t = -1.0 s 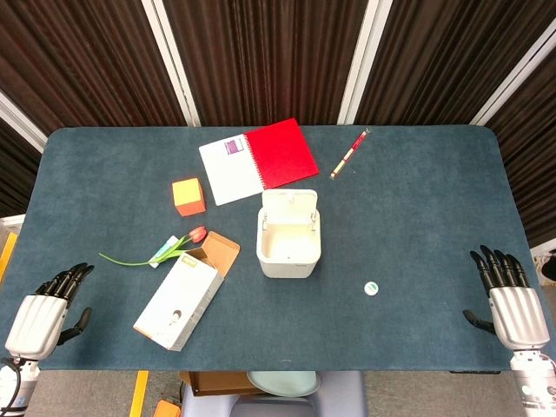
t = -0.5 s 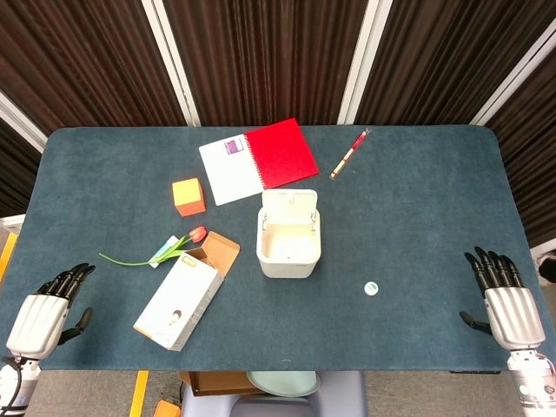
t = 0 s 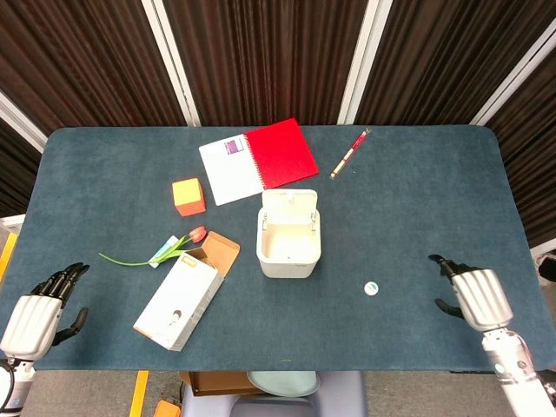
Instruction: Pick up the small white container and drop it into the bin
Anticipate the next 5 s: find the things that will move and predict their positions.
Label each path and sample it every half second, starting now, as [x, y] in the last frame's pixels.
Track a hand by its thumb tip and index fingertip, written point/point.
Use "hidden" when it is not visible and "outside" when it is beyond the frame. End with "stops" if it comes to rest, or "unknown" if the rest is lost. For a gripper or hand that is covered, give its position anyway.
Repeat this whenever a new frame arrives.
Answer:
small white round container: [371, 288] [371, 288] [371, 288] [371, 289] [369, 288] [372, 280] [358, 257] [324, 242] [315, 240] hidden hidden
right robot hand: [436, 301]/[429, 257] [394, 295]/[389, 272] [383, 300]/[377, 278] [375, 299]/[371, 280] [369, 297]/[367, 280] [371, 288]/[372, 271] [357, 265]/[357, 248] [324, 250]/[322, 232] [325, 249]/[318, 223] [373, 251]/[362, 207] [446, 266]/[446, 229]

